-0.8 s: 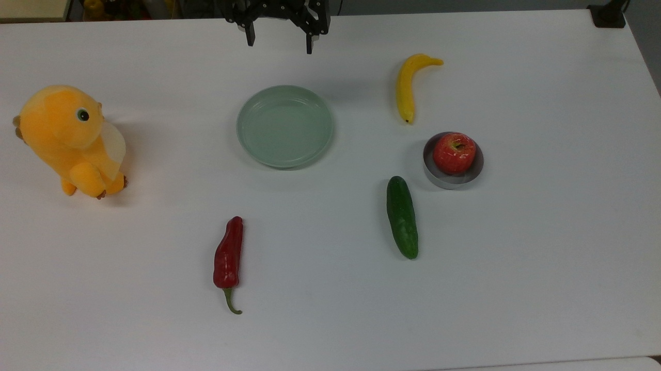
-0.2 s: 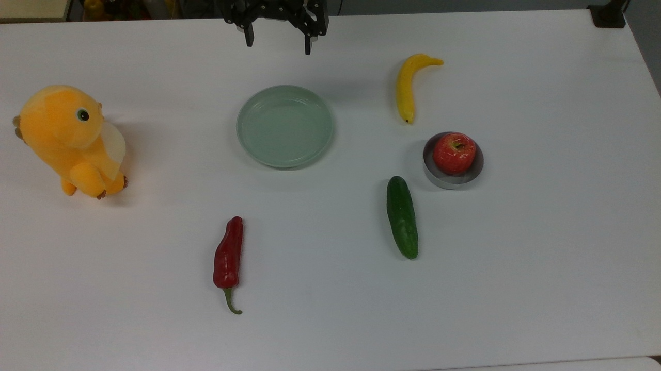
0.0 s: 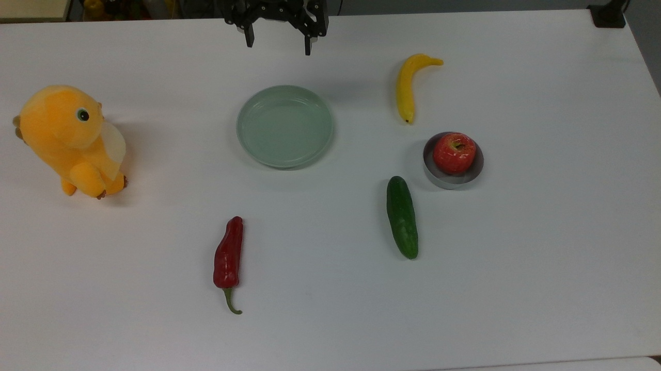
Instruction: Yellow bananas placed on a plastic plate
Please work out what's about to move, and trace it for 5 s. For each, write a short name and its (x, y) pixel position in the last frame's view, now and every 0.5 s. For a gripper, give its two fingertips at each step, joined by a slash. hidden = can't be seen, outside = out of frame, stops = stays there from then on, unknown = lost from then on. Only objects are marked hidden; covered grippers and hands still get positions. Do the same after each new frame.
yellow banana: (411, 83) (411, 83) (411, 83) (411, 83) (411, 83) (411, 83) (411, 83) (413, 83) (409, 86) (370, 96) (315, 108)
gripper: (254, 45)/(306, 51) (265, 59)/(316, 65) (333, 57)/(380, 59) (378, 54)/(422, 59) (392, 61)/(433, 64) (388, 72)/(428, 75) (388, 77)/(426, 80) (401, 83)/(415, 84) (401, 85)/(413, 86) (366, 96)/(379, 97) (292, 111)/(305, 112)

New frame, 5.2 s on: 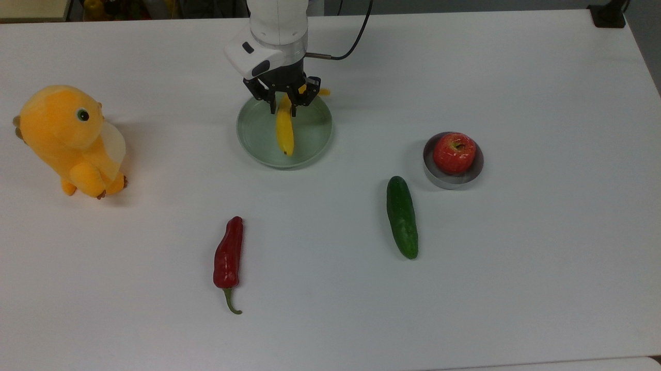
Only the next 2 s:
gripper: (275, 112)/(293, 114) (261, 109)/(305, 115) (253, 89)/(302, 95) (248, 58)/(302, 66) (253, 42)/(307, 49)

